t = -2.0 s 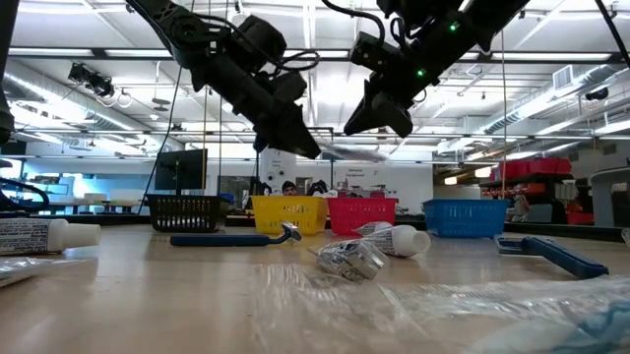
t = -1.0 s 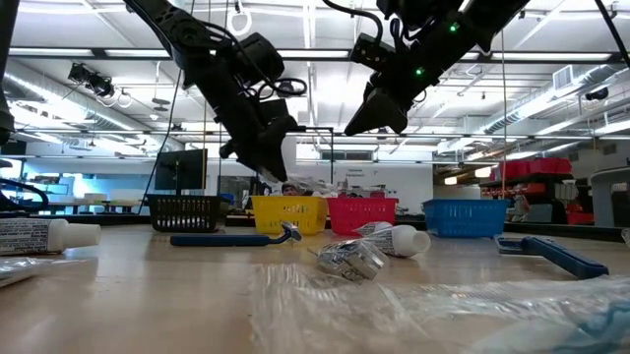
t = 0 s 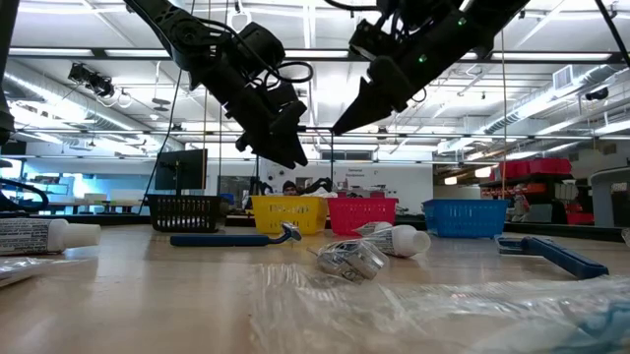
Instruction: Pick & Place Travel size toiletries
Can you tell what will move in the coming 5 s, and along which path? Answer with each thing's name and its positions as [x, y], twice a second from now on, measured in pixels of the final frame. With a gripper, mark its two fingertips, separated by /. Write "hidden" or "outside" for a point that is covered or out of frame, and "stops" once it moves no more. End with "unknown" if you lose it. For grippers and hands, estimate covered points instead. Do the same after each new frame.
robot's left gripper: [295, 166]/[305, 164] [295, 166]/[305, 164] [295, 166]/[305, 164] [295, 166]/[305, 164] [295, 166]/[305, 164] [312, 145]/[323, 140] [322, 149]/[330, 139] stops
robot's right gripper: [334, 131]/[335, 131] [332, 126]/[333, 127] [330, 124]/[332, 125] [334, 130]/[337, 135] [374, 169]/[379, 175] [387, 194]/[394, 198] [376, 194]/[389, 204] [370, 222]/[385, 234] [374, 239]/[385, 246] [376, 241]/[378, 243] [362, 221]/[362, 221]

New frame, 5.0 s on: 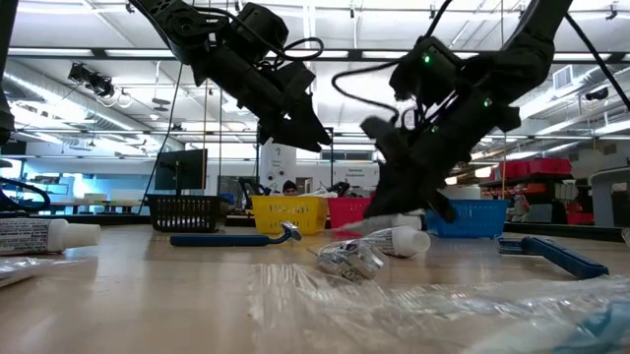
white toothpaste tube: [382, 225] [379, 172] [374, 183] hidden hidden hidden hidden hidden hidden hidden hidden
blue razor: [236, 238] [236, 238] [236, 238] [236, 238] [236, 238] [236, 238] [236, 238] [236, 238] [236, 238] [249, 226] [286, 179]
robot's left gripper: [320, 149]/[329, 143] [320, 149]/[329, 143] [320, 149]/[329, 143] [319, 149]/[329, 143] [320, 149]/[329, 142] [299, 174]/[303, 167] [272, 182]/[271, 174] [258, 184]/[255, 179] [221, 234]/[219, 233] [220, 238]/[219, 238] [268, 192]/[268, 191]
robot's right gripper: [362, 221]/[362, 221] [370, 161]/[370, 161] [365, 173]/[365, 173] [365, 179]/[368, 179] [349, 170]/[352, 171] [343, 165]/[346, 167] [348, 169]/[350, 172] [359, 153]/[360, 158] [361, 127]/[363, 132] [361, 128]/[363, 132] [355, 143]/[355, 147]

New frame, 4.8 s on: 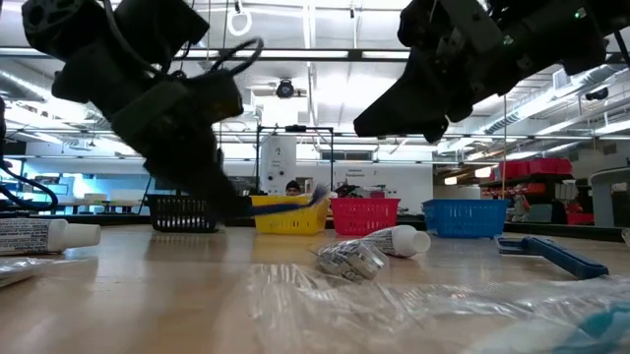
blue razor: [269, 207] [310, 135] [333, 46] [332, 45] [332, 44] [328, 50] [324, 57] stops
robot's left gripper: [246, 214]/[245, 213] [298, 142]/[300, 140] [322, 63]/[322, 60] [321, 64]/[321, 61] [321, 61]/[321, 58] [319, 75]/[320, 72] [319, 78]/[319, 76] stops
robot's right gripper: [355, 129]/[355, 133] [353, 140]/[353, 145] [325, 70]/[327, 78] [327, 56]/[328, 64] [327, 51]/[329, 59] [334, 60]/[336, 67] [330, 55]/[333, 63] [328, 52]/[330, 59] [327, 57]/[331, 69] [317, 55]/[321, 70] [319, 60]/[320, 66]

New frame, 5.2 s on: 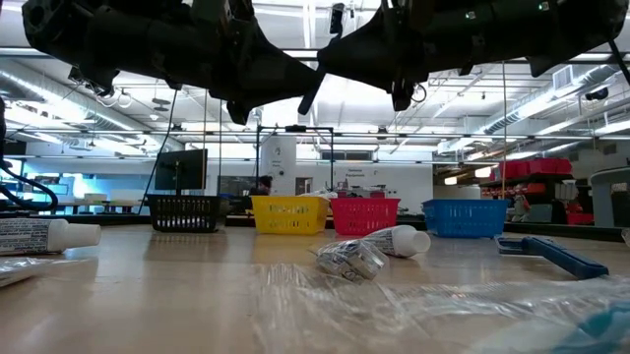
blue razor: [322, 61] [325, 76] [376, 101] [431, 145] hidden hidden hidden hidden hidden hidden hidden
robot's left gripper: [318, 84]/[319, 79] [316, 94]/[317, 87] [304, 122]/[309, 115] [305, 119]/[310, 113] [305, 119]/[310, 113] [305, 119]/[310, 113] [306, 122]/[311, 116] [306, 119]/[312, 113] [286, 120]/[294, 123] [302, 138]/[307, 138] [324, 115]/[316, 109]
robot's right gripper: [319, 60]/[320, 66] [320, 71]/[322, 76] [368, 109]/[372, 110] [423, 146]/[427, 145] [458, 187]/[462, 186] [444, 205]/[451, 205] [439, 205]/[446, 205] [387, 120]/[390, 126] [386, 109]/[385, 117] [377, 102]/[375, 110] [370, 105]/[369, 114]

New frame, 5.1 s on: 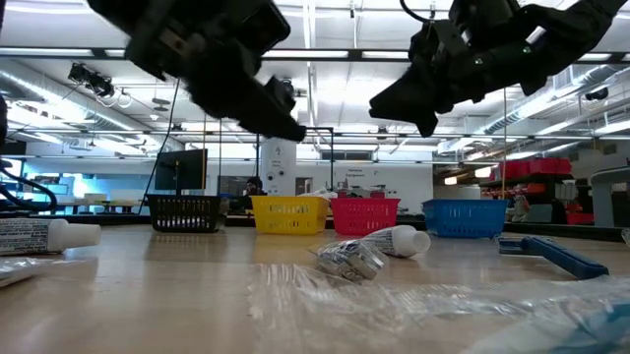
flat clear plastic packet: [25, 269] [25, 269] [27, 277] [64, 275] [245, 230] [233, 151] [195, 164] hidden hidden hidden hidden
robot's left gripper: [300, 135]/[289, 127] [172, 127]/[118, 100] [30, 299]/outside [81, 283]/[60, 287] [249, 240]/[246, 243] [241, 146]/[242, 147] [198, 167]/[201, 168] [189, 203]/[196, 208] [217, 183]/[227, 188] [276, 120]/[283, 118] [290, 93]/[295, 82]
robot's right gripper: [370, 103]/[370, 112] [385, 71]/[380, 85] [403, 48]/[395, 64] [401, 50]/[394, 65] [402, 50]/[394, 65] [400, 51]/[394, 66] [399, 52]/[393, 67] [394, 63]/[389, 75] [383, 107]/[380, 116] [416, 93]/[403, 104] [490, 36]/[463, 57]

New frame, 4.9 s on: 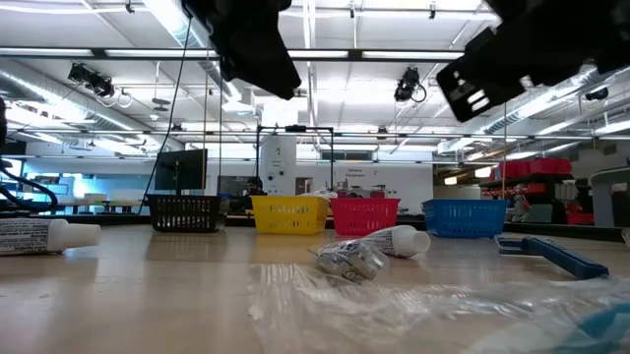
wrapped blue and white toothbrush: [492, 317] [492, 317] [500, 318] [526, 322] [503, 308] [507, 243] [497, 0] [438, 0] [399, 8] [356, 23] [350, 31]
robot's left gripper: [292, 97]/[297, 87] [290, 89]/[294, 78] [290, 89]/[293, 80] [291, 89]/[292, 81] [291, 89]/[292, 81] [293, 88]/[294, 82] [294, 86]/[296, 81] [339, 29]/[344, 17] outside outside outside
robot's right gripper: [483, 57]/[458, 76] outside/[458, 3] outside/[562, 136] outside/[611, 295] [620, 334]/[561, 317] [598, 208]/[585, 210] outside outside outside [350, 18]/[350, 20] [345, 29]/[344, 31]

